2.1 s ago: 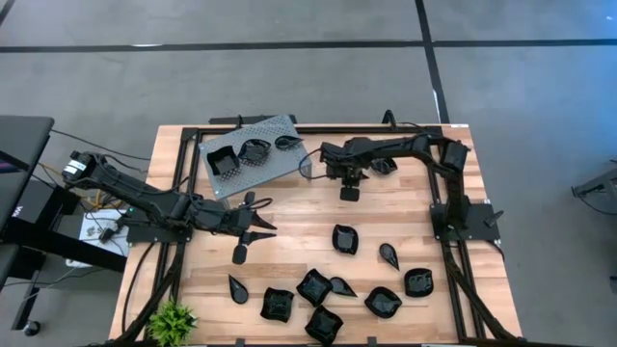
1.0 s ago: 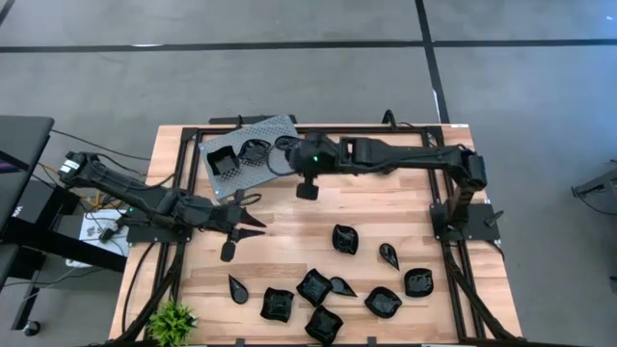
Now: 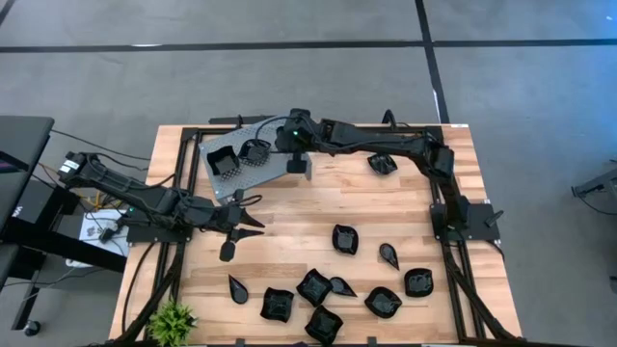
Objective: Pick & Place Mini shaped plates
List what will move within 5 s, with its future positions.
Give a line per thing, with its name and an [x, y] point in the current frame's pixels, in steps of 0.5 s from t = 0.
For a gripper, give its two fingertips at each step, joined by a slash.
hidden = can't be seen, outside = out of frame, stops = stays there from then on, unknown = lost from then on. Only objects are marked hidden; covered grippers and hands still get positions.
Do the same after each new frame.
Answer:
robot's right gripper: [283, 141]/[283, 141] [284, 145]/[284, 142] [287, 156]/[287, 151] [331, 180]/[331, 176] [376, 248]/[379, 244] [381, 262]/[384, 259] [379, 259]/[382, 256] [383, 257]/[386, 254] [381, 253]/[381, 252] [337, 223]/[337, 223] [294, 164]/[294, 164]

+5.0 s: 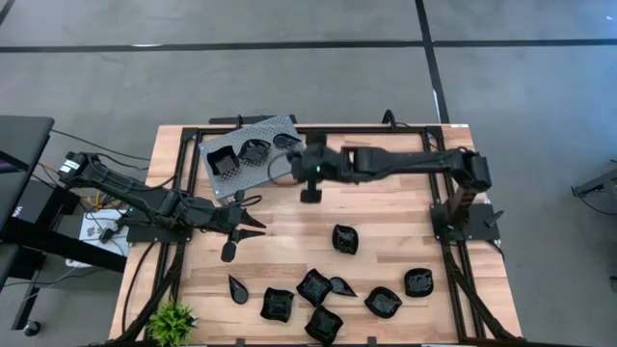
robot's left gripper: [266, 228]/[265, 233] [266, 228]/[265, 233] [266, 228]/[265, 233] [266, 228]/[265, 233] [266, 228]/[265, 233] [266, 228]/[265, 233] [265, 238]/[264, 243] stops
robot's right gripper: [294, 164]/[294, 164] [282, 142]/[282, 142] [283, 141]/[283, 141] [283, 144]/[283, 142] [281, 148]/[281, 142] [295, 171]/[295, 164] [332, 210]/[332, 203] [349, 256]/[348, 249] [347, 263]/[349, 258] [342, 282]/[344, 278] [343, 281]/[345, 278]

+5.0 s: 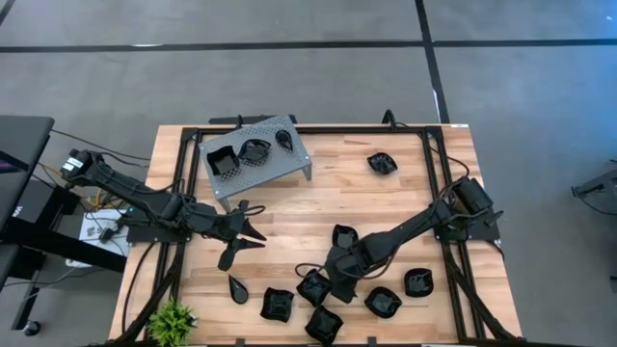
robot's left gripper: [266, 241]/[265, 246] [266, 241]/[265, 246] [266, 241]/[265, 246] [266, 241]/[265, 246] [266, 241]/[265, 246] [266, 241]/[265, 246] [266, 241]/[265, 246] [266, 241]/[265, 246] [266, 241]/[265, 246] [266, 241]/[265, 246] [263, 255]/[261, 260]
robot's right gripper: [343, 281]/[345, 278] [345, 280]/[347, 276] [344, 276]/[344, 276] [324, 242]/[324, 241] [292, 143]/[293, 142] [292, 124]/[292, 124] [290, 124]/[290, 124] [288, 127]/[288, 127] [286, 129]/[288, 128] [280, 133]/[282, 131] [287, 167]/[289, 163]

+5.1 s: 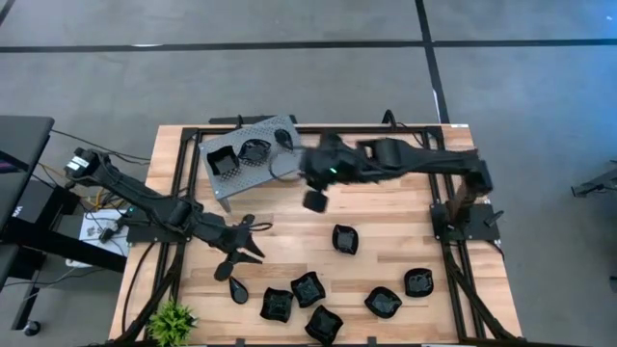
black teardrop mini plate: [238, 290] [238, 290] [240, 285] hidden hidden hidden hidden hidden hidden [246, 280] [246, 280]
robot's left gripper: [264, 258]/[262, 263] [247, 286]/[248, 289] [239, 288]/[241, 290] [245, 276]/[247, 279] [257, 258]/[257, 262] [255, 274]/[255, 278] [258, 268]/[258, 273] [258, 266]/[258, 273] [249, 280]/[249, 282] [241, 278]/[241, 283] [233, 287]/[233, 292]
robot's right gripper: [299, 174]/[300, 169] [306, 223]/[307, 219] [301, 216]/[302, 212] [293, 202]/[293, 198] [291, 195]/[291, 191] [292, 197]/[293, 193] [293, 207]/[294, 203] stops

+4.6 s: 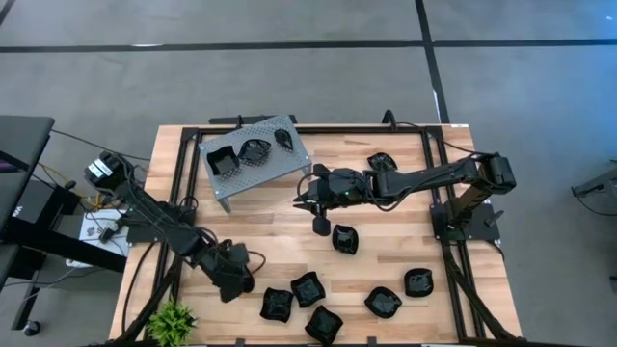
black teardrop mini plate: [246, 280] [246, 280] [249, 278] [250, 277] [252, 277] [255, 279] [258, 280] [254, 266] [256, 216] [270, 201] [276, 204]
robot's left gripper: [242, 276]/[243, 282] [231, 284]/[232, 289] [241, 270]/[242, 275] [260, 265]/[260, 269] [261, 278]/[262, 283] [256, 288]/[257, 293] [257, 290]/[257, 291] [249, 276]/[249, 276] [251, 224]/[251, 224] [265, 193]/[265, 193] [268, 211]/[268, 211]
robot's right gripper: [293, 206]/[293, 202] [293, 206]/[293, 202] [293, 206]/[293, 202] [293, 206]/[293, 202] [293, 206]/[293, 202] [293, 206]/[293, 202] [293, 206]/[293, 202] [293, 206]/[293, 202] [294, 208]/[294, 204] [293, 214]/[292, 210] [290, 219]/[290, 214]

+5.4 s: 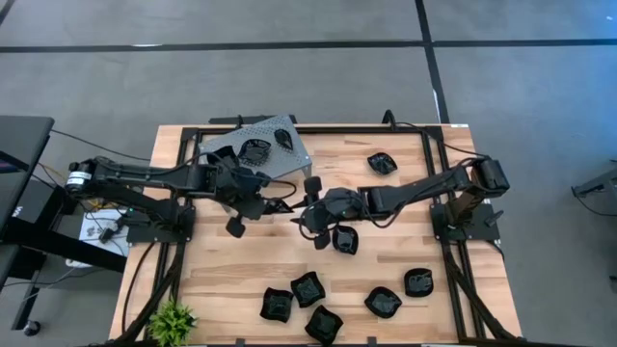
black teardrop mini plate: [278, 207] [280, 209] [282, 210] [283, 211] [284, 209] [284, 208] [283, 171] [283, 142] hidden hidden hidden
robot's left gripper: [271, 213]/[271, 213] [272, 217]/[272, 217] [274, 218]/[274, 218] [275, 217]/[274, 218] [278, 210]/[276, 215] [284, 204]/[280, 213] [264, 188]/[263, 198] [258, 185]/[257, 195] stops
robot's right gripper: [291, 220]/[289, 210] [291, 220]/[288, 212] [290, 217]/[289, 213] [291, 217]/[291, 216] [291, 216]/[291, 215] [292, 215]/[291, 213] [286, 178]/[286, 176] [289, 146]/[289, 145] [280, 143]/[280, 141] [287, 140]/[287, 139] [288, 145]/[288, 142]

